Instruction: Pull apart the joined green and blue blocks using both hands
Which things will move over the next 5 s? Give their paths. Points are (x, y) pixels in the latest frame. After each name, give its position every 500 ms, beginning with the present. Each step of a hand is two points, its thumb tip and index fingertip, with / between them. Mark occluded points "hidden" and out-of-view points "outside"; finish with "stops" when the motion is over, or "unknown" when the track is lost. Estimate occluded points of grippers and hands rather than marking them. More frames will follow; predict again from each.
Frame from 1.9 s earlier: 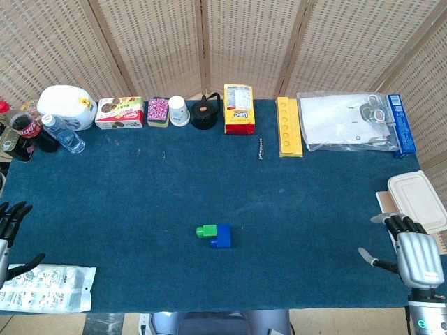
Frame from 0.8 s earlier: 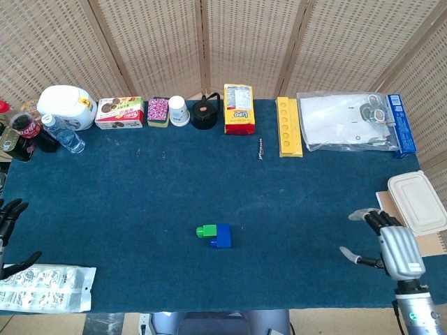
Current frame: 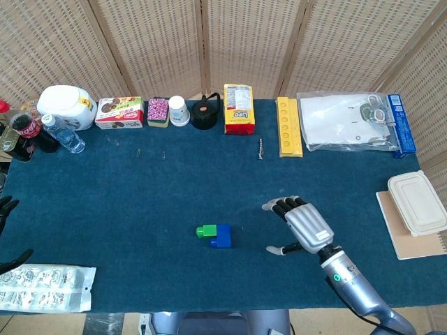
green block: (207, 231) (207, 231) (207, 231) (205, 229) (205, 229) (202, 228) (201, 225) (206, 224) (210, 223) (215, 220) (212, 222)
blue block: (221, 236) (221, 236) (221, 236) (220, 234) (220, 234) (216, 234) (215, 232) (219, 234) (225, 234) stops
left robot hand: (33, 250)/(19, 200) (27, 250)/(12, 201) (20, 253)/(4, 205) (16, 254)/(0, 207) (14, 254)/(0, 207) (13, 254)/(0, 208) (21, 254)/(12, 208) (66, 250)/(72, 205) (122, 240)/(140, 206) (155, 231)/(169, 201) (188, 235)/(198, 208)
right robot hand: (267, 248)/(262, 207) (244, 254)/(237, 215) (230, 252)/(224, 214) (226, 246)/(221, 209) (224, 247)/(224, 216) (220, 247)/(224, 221) (218, 245)/(223, 219) (224, 244)/(230, 219) (230, 245)/(237, 218) (235, 243)/(242, 215) (232, 246)/(238, 217)

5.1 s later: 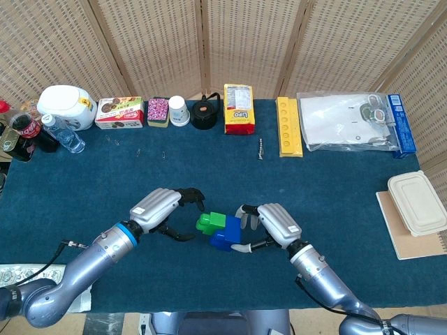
green block: (211, 223) (212, 223) (217, 220) (206, 216) (174, 210) (135, 212) (140, 210) (160, 210) (175, 217) stops
blue block: (227, 233) (228, 233) (230, 234) (233, 232) (244, 226) (254, 217) (258, 215) stops
left robot hand: (194, 236)/(203, 209) (208, 232)/(214, 211) (216, 227)/(220, 209) (205, 222)/(209, 205) (173, 217)/(177, 200) (135, 219)/(138, 203) (139, 217)/(144, 203) (155, 216)/(164, 198) (157, 219)/(175, 181) (129, 212)/(140, 165) (73, 234)/(64, 184)
right robot hand: (231, 246)/(237, 217) (233, 246)/(238, 217) (234, 247)/(240, 217) (238, 244)/(244, 215) (248, 239)/(255, 211) (256, 231)/(263, 204) (262, 231)/(262, 196) (268, 225)/(268, 186) (280, 215)/(285, 176) (299, 206)/(309, 176) (331, 214)/(345, 192)

